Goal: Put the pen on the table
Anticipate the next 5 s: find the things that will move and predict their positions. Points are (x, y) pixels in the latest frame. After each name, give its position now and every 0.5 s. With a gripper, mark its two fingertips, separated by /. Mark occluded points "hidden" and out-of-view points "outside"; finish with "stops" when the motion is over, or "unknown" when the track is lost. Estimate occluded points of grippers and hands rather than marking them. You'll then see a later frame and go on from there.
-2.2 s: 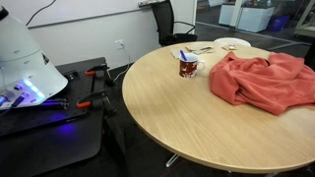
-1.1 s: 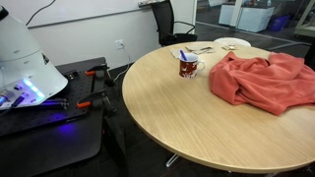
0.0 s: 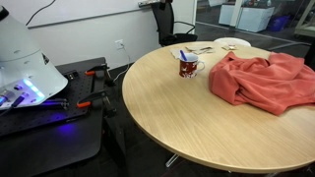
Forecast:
gripper: (163, 10)/(170, 2) (163, 12)/(170, 5) (166, 28)/(172, 21) (177, 37)/(183, 30) (183, 44)/(187, 39) (186, 51)/(190, 47) (186, 57)/(188, 55) (187, 59)/(189, 57) (188, 59)/(190, 56) (186, 61)/(188, 58) (187, 60)/(188, 59)

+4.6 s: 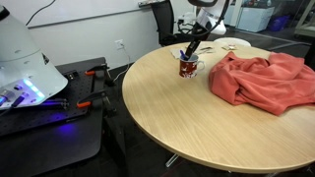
white pen with blue cap: (188, 63) (188, 62) (188, 50) (187, 37) (196, 43) (205, 50) (215, 60) (222, 81) (224, 94) (223, 101) (223, 104)
gripper: (186, 61)/(187, 59) (187, 59)/(188, 58) (187, 53)/(188, 52) (186, 36)/(187, 35) (189, 26)/(191, 24) (201, 33)/(203, 32) (212, 58)/(213, 57) (220, 80)/(221, 78) (222, 91)/(222, 89) (225, 94)/(227, 87) (234, 83)/(236, 70)

